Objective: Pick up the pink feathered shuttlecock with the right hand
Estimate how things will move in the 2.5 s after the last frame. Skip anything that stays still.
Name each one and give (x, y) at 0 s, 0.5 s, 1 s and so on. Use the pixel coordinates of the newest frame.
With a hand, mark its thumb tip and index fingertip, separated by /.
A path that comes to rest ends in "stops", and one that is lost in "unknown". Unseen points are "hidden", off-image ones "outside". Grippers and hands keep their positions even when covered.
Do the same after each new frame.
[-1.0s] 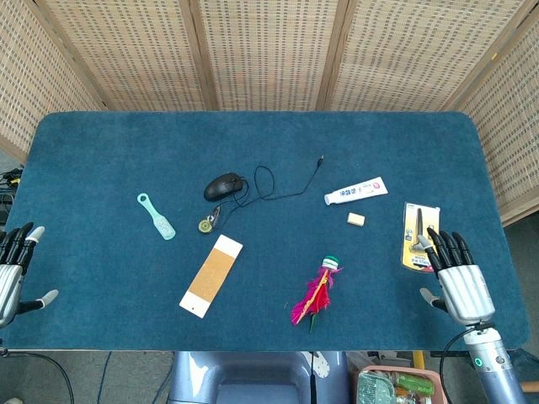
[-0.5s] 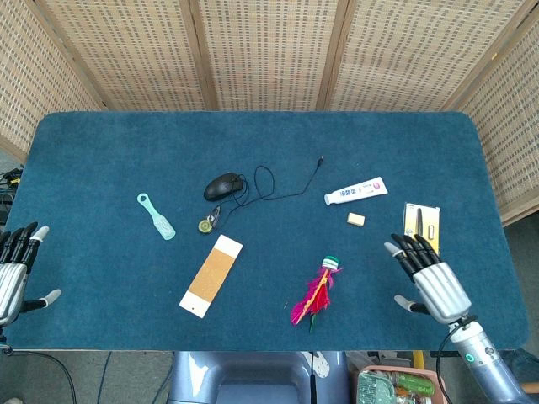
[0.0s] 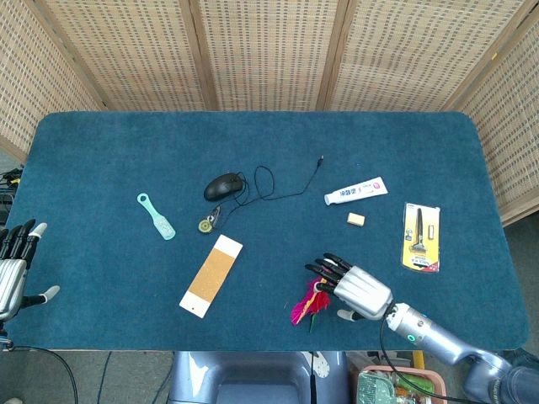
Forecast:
pink feathered shuttlecock: (317, 291) (317, 291) (316, 293) (302, 293) (291, 269) (323, 252)
right hand: (339, 312)/(316, 289) (317, 310)/(301, 295) (310, 301)/(303, 296) (307, 297)/(302, 292) (306, 267)/(304, 256) (331, 252)/(332, 236)

